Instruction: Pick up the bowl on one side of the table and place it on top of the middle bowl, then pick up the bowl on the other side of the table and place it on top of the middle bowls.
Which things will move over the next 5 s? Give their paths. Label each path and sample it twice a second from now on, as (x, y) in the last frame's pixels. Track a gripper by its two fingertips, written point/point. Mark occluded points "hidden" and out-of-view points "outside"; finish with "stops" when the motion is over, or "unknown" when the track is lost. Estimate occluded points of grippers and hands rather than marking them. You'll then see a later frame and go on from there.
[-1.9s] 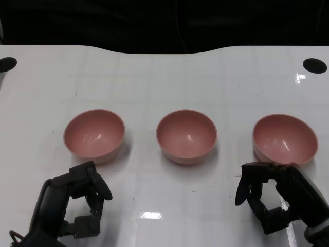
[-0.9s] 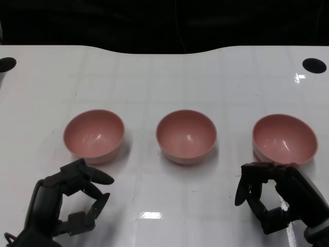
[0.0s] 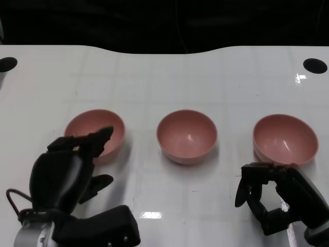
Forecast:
pink bowl: (95, 136) (95, 136) (91, 137) (92, 136) (101, 119) (113, 108) (137, 102) (162, 104) (182, 111) (188, 127) (190, 134)
left gripper: (113, 178)/(112, 128) (109, 172)/(109, 124) (107, 170)/(110, 137) (108, 165)/(113, 144) (117, 150)/(122, 127) (128, 140)/(133, 116) (147, 134)/(155, 111) (167, 135)/(178, 113) (183, 142)/(196, 119) (184, 154)/(204, 125) (186, 162)/(201, 119)

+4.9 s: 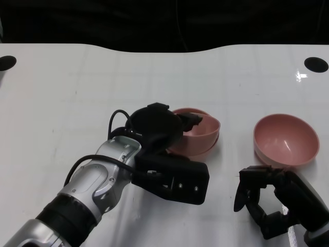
pink bowl: (285, 142) (285, 142) (285, 142) (285, 142) (285, 142) (285, 142) (285, 142) (285, 142) (285, 142) (283, 139) (268, 119)
left gripper: (189, 160)/(202, 118) (176, 171)/(195, 122) (167, 180)/(192, 134) (169, 159)/(185, 111) (144, 158)/(155, 130) (126, 177)/(138, 164) (107, 195)/(121, 198) (103, 198)/(118, 205) stops
right gripper: (247, 201)/(235, 211) (246, 200)/(235, 210) (246, 199)/(235, 209) (247, 199)/(235, 209) (246, 200)/(234, 209) (248, 189)/(234, 186) (251, 179)/(233, 162) (267, 177)/(253, 128) (273, 179)/(258, 128) (274, 173)/(259, 143) (262, 154)/(252, 138)

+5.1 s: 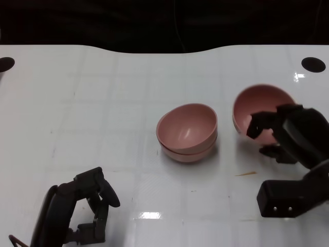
pink bowl: (265, 115) (233, 86) (212, 87) (199, 108) (190, 123) (188, 129) (188, 129) stops
left gripper: (104, 199)/(119, 206) (105, 200)/(119, 207) (107, 202)/(121, 209) (112, 205)/(125, 211) (114, 207)/(127, 213) (115, 207)/(128, 213) (115, 207)/(128, 213) (115, 207)/(128, 213) (114, 206)/(127, 212) (112, 204)/(125, 209) (110, 201)/(123, 206)
right gripper: (259, 150)/(250, 136) (228, 124)/(222, 113) (213, 122)/(204, 110) (208, 136)/(192, 121) (205, 146)/(182, 125) (204, 150)/(176, 116) (207, 173)/(179, 135) (203, 179)/(178, 129) (218, 189)/(196, 135) (235, 194)/(217, 152) (246, 191)/(232, 170)

